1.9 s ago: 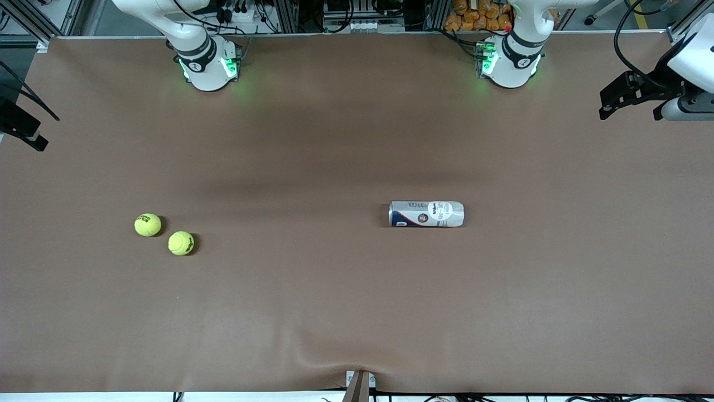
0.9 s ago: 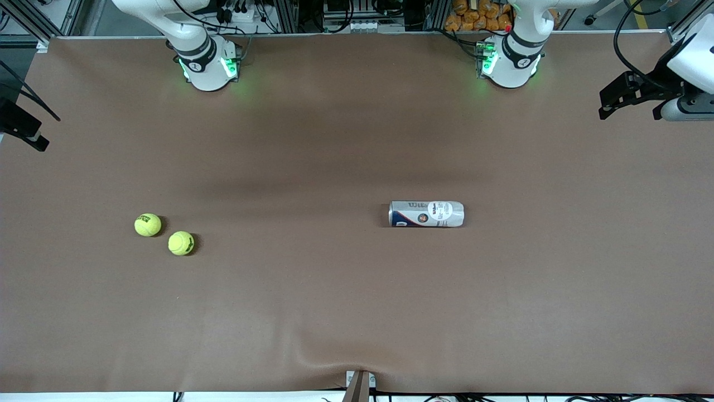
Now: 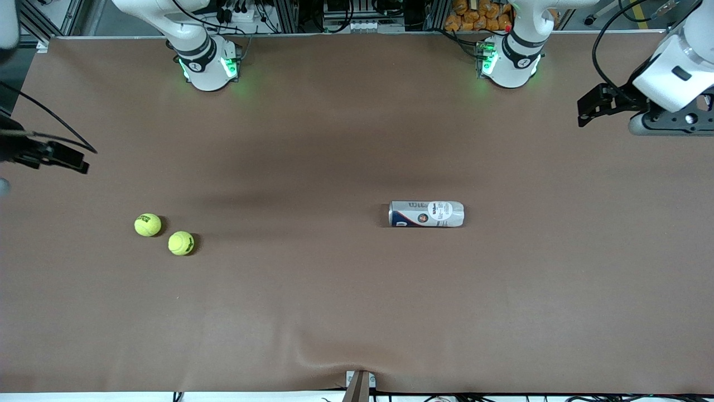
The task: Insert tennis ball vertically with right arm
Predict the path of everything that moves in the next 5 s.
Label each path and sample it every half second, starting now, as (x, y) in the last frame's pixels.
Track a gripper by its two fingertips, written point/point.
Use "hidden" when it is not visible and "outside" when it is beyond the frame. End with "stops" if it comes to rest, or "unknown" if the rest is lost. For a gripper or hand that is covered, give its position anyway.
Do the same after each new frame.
yellow tennis ball: (181, 242) (181, 242) (181, 242) (181, 242) (181, 242) (181, 242) (177, 248) (149, 233) (95, 208) (84, 203) (83, 202)
robot's left gripper: (581, 124)/(629, 124) (566, 135)/(613, 137) (524, 157)/(566, 163) (496, 174)/(536, 182) (473, 185)/(510, 196) (466, 185)/(499, 202) (479, 183)/(505, 209) (482, 186)/(498, 216) (456, 189)/(465, 219) (452, 194)/(458, 225) (448, 194)/(453, 223)
robot's right gripper: (41, 164)/(86, 169) (88, 191)/(128, 195) (126, 218)/(160, 220) (146, 229)/(178, 231) (162, 239)/(192, 241) (168, 242)/(196, 243) (171, 247)/(191, 249) (143, 234)/(166, 236) (82, 206)/(109, 209) stops

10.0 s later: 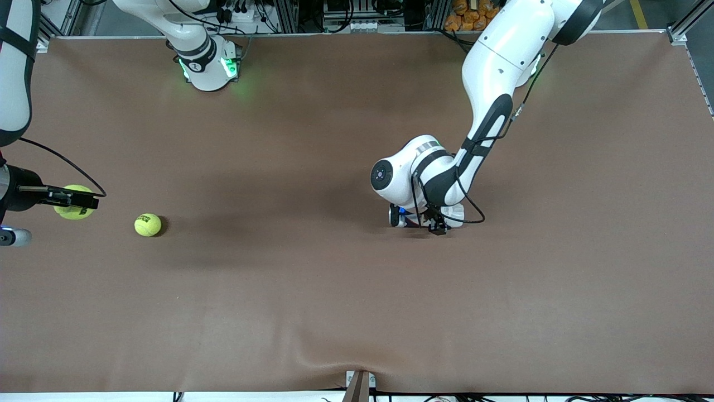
yellow tennis ball: (74, 202) (74, 202) (74, 202) (74, 202) (75, 202) (78, 202) (75, 202) (76, 202) (76, 202) (76, 202) (93, 202)
white and blue tennis ball can: (426, 214) (425, 215) (425, 217) (412, 220) (382, 218) (347, 215) (322, 212) (304, 206) (309, 206) (318, 207) (321, 208)
robot's left gripper: (446, 204)/(448, 227) (445, 204)/(447, 228) (445, 206)/(447, 229) (436, 210)/(438, 233) (398, 208)/(403, 231) (359, 208)/(369, 229) (338, 209)/(350, 228) (311, 203)/(323, 223) (308, 205)/(320, 226) (312, 207)/(324, 228) (316, 208)/(327, 229)

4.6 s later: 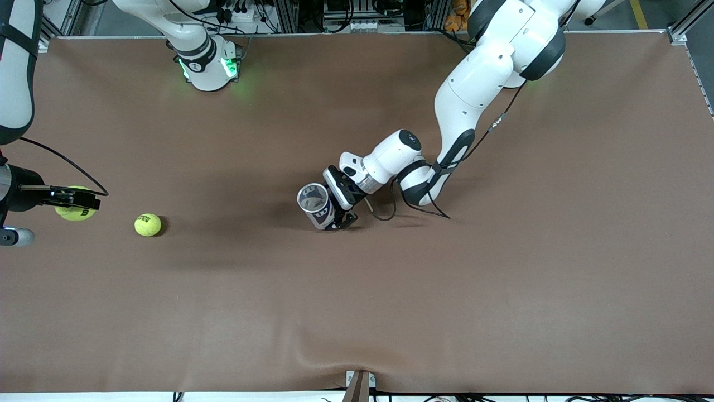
yellow tennis ball: (76, 202) (99, 202) (123, 202) (193, 199) (256, 197) (290, 193) (300, 194) (310, 194) (319, 195) (321, 195) (324, 196)
robot's right gripper: (70, 202)/(97, 205) (70, 202)/(98, 205) (109, 201)/(136, 206) (187, 195)/(213, 203) (252, 193)/(276, 203) (286, 184)/(309, 195) (306, 185)/(328, 196) (308, 186)/(329, 197) (309, 187)/(330, 198) (309, 187)/(330, 198) (316, 187)/(337, 199)

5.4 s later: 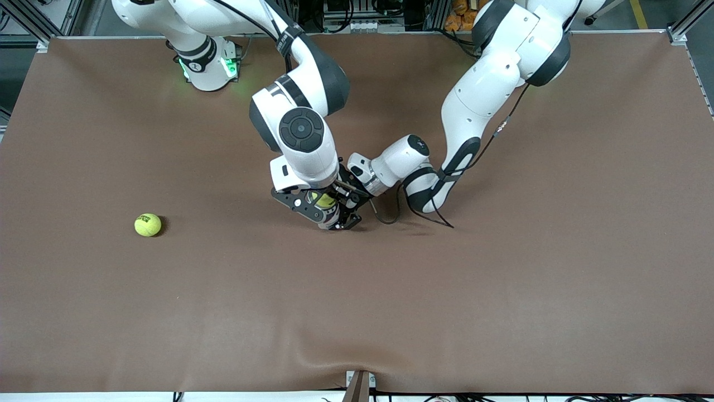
robot's right gripper: (317, 187)/(337, 199) (311, 186)/(340, 202) (309, 187)/(338, 204) (232, 191)/(265, 207) (142, 213)/(178, 224) (110, 218)/(145, 227) (85, 220)/(123, 222) (109, 234)/(143, 232) (112, 227)/(144, 225) (119, 225)/(149, 224) (123, 224)/(152, 226)

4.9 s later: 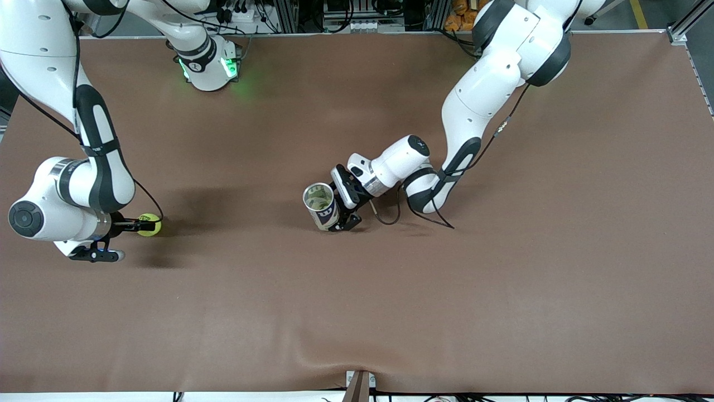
yellow tennis ball: (147, 224) (147, 225) (147, 226) (147, 223) (183, 212) (254, 195) (296, 195) (316, 198) (317, 201) stops
robot's right gripper: (122, 225)/(151, 226) (127, 224)/(155, 225) (135, 225)/(155, 227) (130, 225)/(153, 226) (167, 211)/(191, 217) (242, 188)/(265, 199) (295, 181)/(316, 194) (307, 185)/(326, 199) (302, 183)/(330, 203) (294, 186)/(322, 208) (182, 184)/(217, 204)

